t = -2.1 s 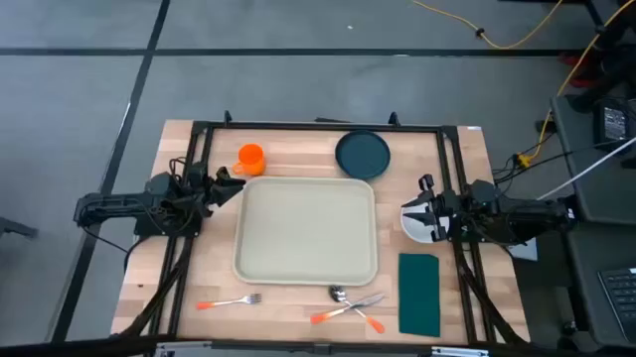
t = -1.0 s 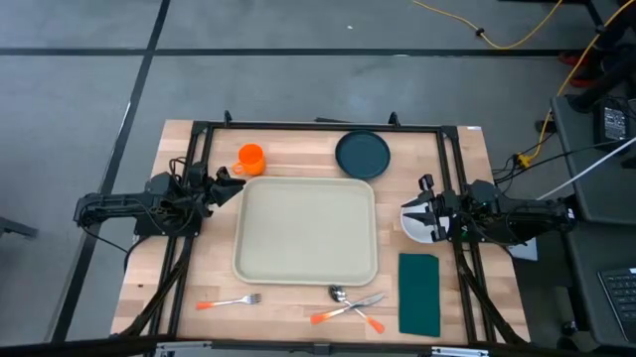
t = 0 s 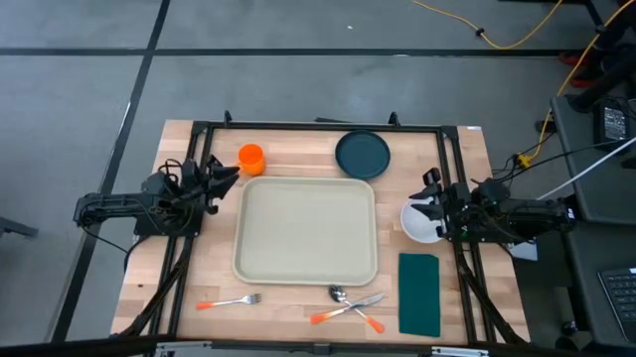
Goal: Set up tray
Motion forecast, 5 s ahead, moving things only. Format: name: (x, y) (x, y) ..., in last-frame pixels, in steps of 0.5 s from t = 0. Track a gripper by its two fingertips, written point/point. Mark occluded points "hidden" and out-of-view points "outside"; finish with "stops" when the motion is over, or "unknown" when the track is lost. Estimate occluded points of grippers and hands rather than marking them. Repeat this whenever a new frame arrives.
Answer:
orange mug: (250, 160) (250, 160) (250, 160) (250, 160) (250, 160) (250, 160) (250, 160) (252, 158) (259, 170) (266, 184) (268, 191)
robot's left gripper: (240, 167)/(240, 174) (226, 148)/(226, 153) (226, 137)/(231, 143) (215, 160)/(226, 166) (218, 158)/(231, 166) (224, 166)/(235, 172) (231, 165)/(241, 171) (240, 170)/(242, 171) (254, 157)/(255, 159) (252, 195)/(253, 197) (249, 202)/(251, 204)
robot's right gripper: (412, 204)/(410, 197) (436, 165)/(434, 159) (458, 143)/(455, 140) (466, 138)/(464, 135) (426, 141)/(431, 131) (396, 156)/(402, 144) (397, 155)/(402, 143) (397, 155)/(402, 144) (397, 156)/(402, 143) (393, 157)/(398, 145) (387, 163)/(391, 150)

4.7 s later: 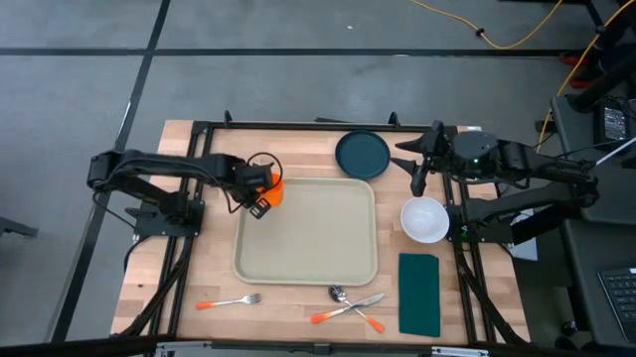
dark teal plate: (363, 155) (363, 155) (363, 155) (362, 154) (362, 154) (365, 152) (384, 142) (404, 117) (403, 117) (349, 180) (312, 217)
robot's left gripper: (253, 200)/(255, 202) (247, 203)/(252, 206) (253, 196)/(263, 204) (251, 170)/(262, 180) (252, 165)/(264, 174) (254, 164)/(265, 173) (258, 162)/(269, 172) (256, 155)/(267, 166) (253, 147)/(264, 158) (255, 130)/(265, 141) (247, 117)/(257, 127)
robot's right gripper: (390, 159)/(395, 146) (385, 164)/(390, 151) (382, 164)/(388, 153) (382, 164)/(385, 153) (380, 180)/(384, 162) (380, 177)/(381, 163) (386, 167)/(386, 166) (403, 143)/(403, 142) (419, 142)/(419, 142) (365, 212)/(365, 211) (329, 249)/(329, 249)

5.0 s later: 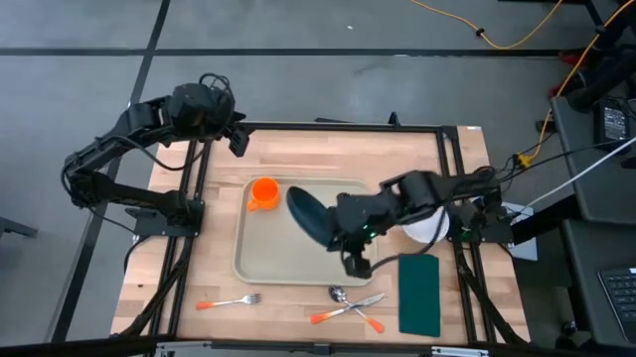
dark teal plate: (312, 217) (301, 230) (290, 239) (281, 243) (277, 244) (274, 246) stops
robot's left gripper: (247, 117)/(257, 127) (255, 133)/(264, 142) (255, 135)/(264, 143) (256, 139)/(265, 148) (257, 140)/(266, 149) (257, 140)/(266, 148) (257, 141)/(266, 150) (259, 146)/(267, 155) stops
robot's right gripper: (329, 249)/(329, 249) (308, 250)/(308, 250) (310, 265)/(310, 264) (297, 270)/(297, 270) (298, 265)/(297, 264) (293, 271)/(293, 271) (294, 274)/(292, 272) (294, 274)/(290, 266) (315, 227)/(315, 216) (389, 163)/(395, 154) (418, 189)/(419, 178)

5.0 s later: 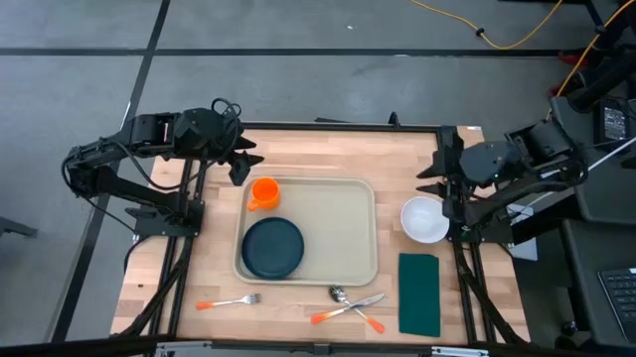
white bowl: (424, 219) (424, 219) (424, 219) (424, 219) (420, 219) (410, 220) (397, 195) (379, 174) (359, 186) (345, 192) (342, 190)
robot's left gripper: (257, 146)/(264, 159) (254, 140)/(263, 150) (254, 139)/(264, 149) (263, 145)/(273, 155) (267, 148)/(277, 158) (268, 150)/(277, 161) (279, 173)/(280, 188) (299, 170)/(296, 189) (309, 180)/(303, 198) (324, 188)/(315, 204) (326, 203)/(322, 210)
robot's right gripper: (418, 189)/(419, 178) (433, 201)/(438, 189) (422, 205)/(432, 187) (420, 202)/(430, 186) (419, 206)/(427, 192) (414, 213)/(415, 212) (405, 171)/(405, 170) (379, 146)/(379, 146) (350, 166)/(350, 165) (346, 170)/(346, 170) (343, 170)/(343, 169)

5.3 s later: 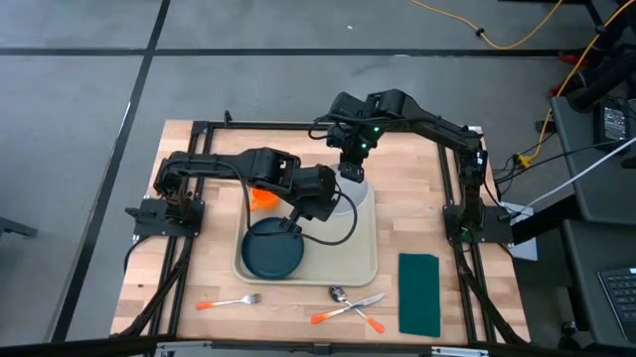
white bowl: (341, 189) (328, 181) (311, 176) (272, 181) (254, 210) (264, 234) (273, 244) (272, 245) (272, 245) (273, 248) (273, 251)
robot's left gripper: (322, 211)/(322, 212) (315, 207)/(315, 207) (308, 201)/(308, 202) (260, 200)/(260, 200) (254, 250)/(254, 250) (274, 261)/(274, 261) (284, 269)/(284, 269) (283, 265)/(283, 265) (285, 267)/(285, 268) (284, 267)/(289, 277) (296, 261)/(302, 272)
robot's right gripper: (341, 170)/(341, 169) (359, 154)/(361, 146) (416, 125)/(426, 114) (396, 158)/(404, 149) (388, 152)/(395, 142) (386, 154)/(392, 143) (383, 164)/(387, 151) (384, 167)/(388, 154) (387, 170)/(390, 157) (387, 170)/(391, 158) (386, 176)/(389, 164)

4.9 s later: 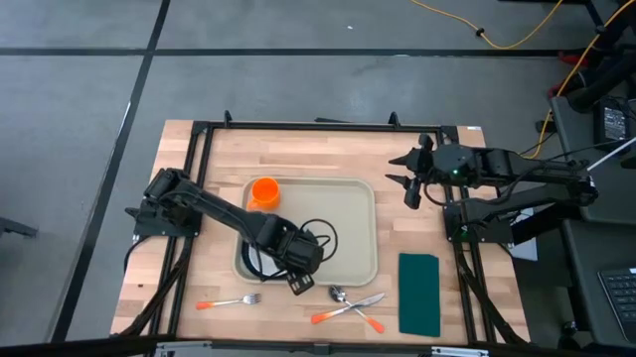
robot's left gripper: (295, 265)/(301, 276) (300, 230)/(304, 244) (287, 223)/(289, 238) (288, 202)/(291, 216) stops
robot's right gripper: (386, 175)/(389, 162) (385, 196)/(386, 184) (418, 219)/(425, 213) (425, 251)/(431, 236) (411, 262)/(411, 245) (401, 255)/(400, 239) (404, 262)/(403, 247) (404, 270)/(402, 255) (404, 274)/(401, 260) (402, 268)/(401, 260) (401, 262)/(401, 262)

